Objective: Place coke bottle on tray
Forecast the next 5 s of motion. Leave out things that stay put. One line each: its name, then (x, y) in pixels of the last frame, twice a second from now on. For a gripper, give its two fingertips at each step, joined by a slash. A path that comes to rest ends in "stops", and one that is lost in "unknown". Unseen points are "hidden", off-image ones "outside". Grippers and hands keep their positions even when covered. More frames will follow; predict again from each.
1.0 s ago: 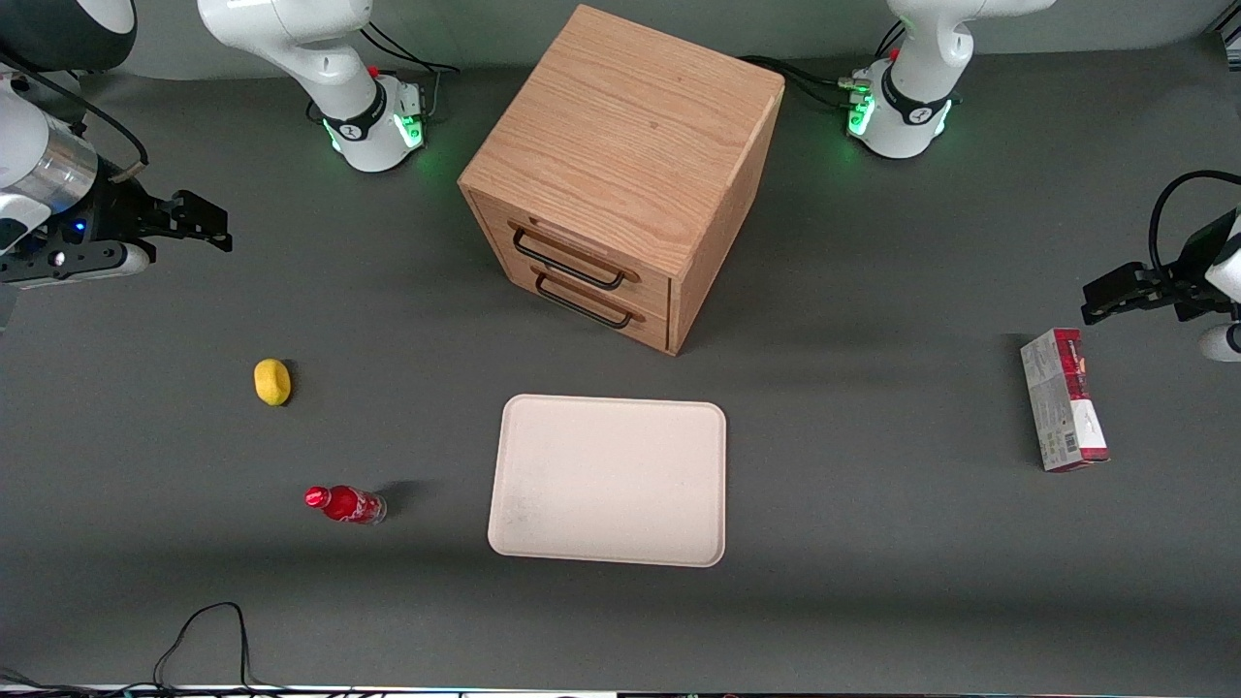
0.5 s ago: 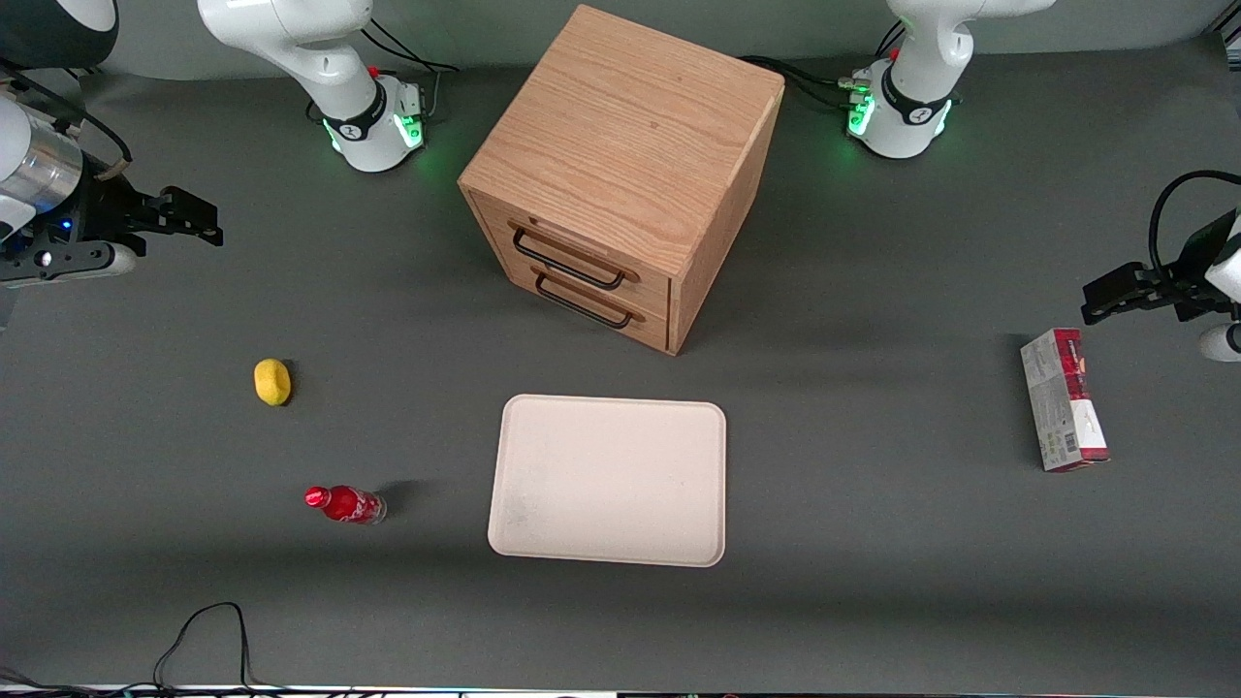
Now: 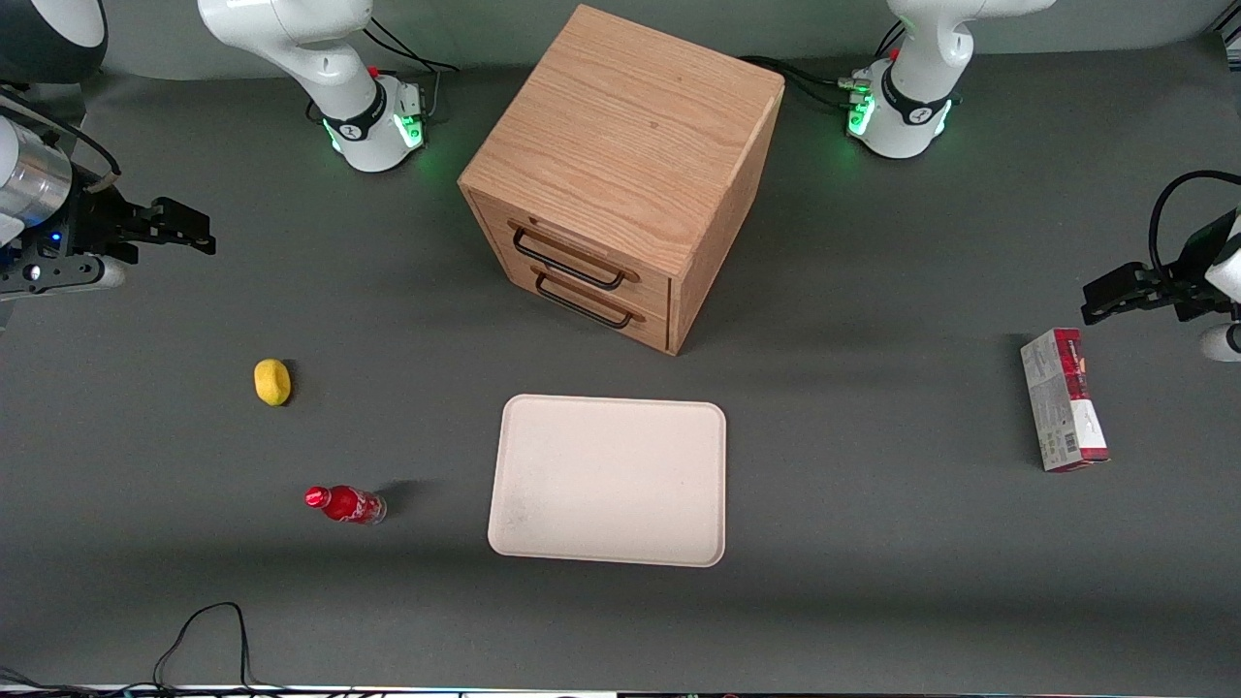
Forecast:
red coke bottle: (347, 504) (347, 504) (347, 504) (347, 504) (347, 504) (347, 504) (345, 497) (343, 486) (325, 460) (272, 399) (311, 410)
gripper: (141, 257)/(211, 248) (135, 334)/(209, 325) (232, 458)/(299, 454) (249, 478)/(314, 474) (287, 502)/(347, 498) (295, 502)/(353, 498) (310, 500)/(343, 498) (317, 499)/(337, 498) (287, 455)/(308, 454) (205, 372)/(230, 370) (240, 392)/(263, 393)

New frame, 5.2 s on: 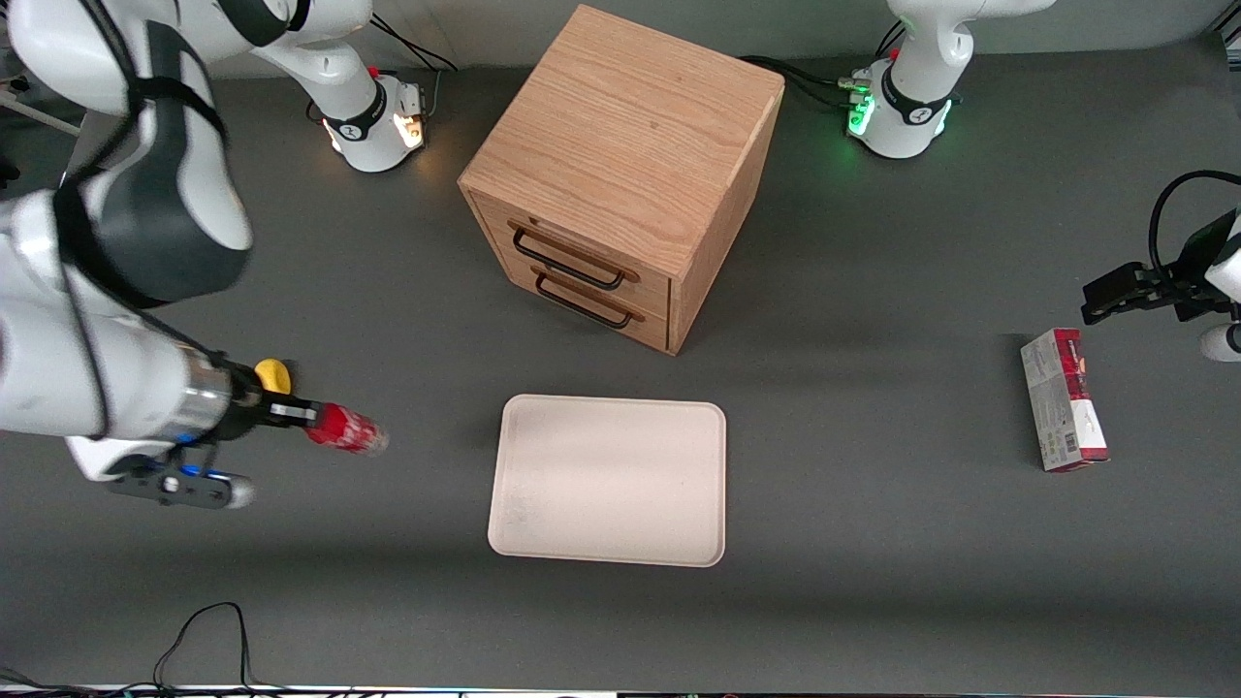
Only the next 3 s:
red coke bottle: (343, 429) (451, 462) (497, 486) (510, 501) stops
gripper: (298, 414)/(320, 417) (424, 441)/(446, 446) (478, 465)/(499, 469) (491, 480)/(511, 485) (488, 482)/(516, 490) (471, 479)/(529, 493) (446, 464)/(506, 478)

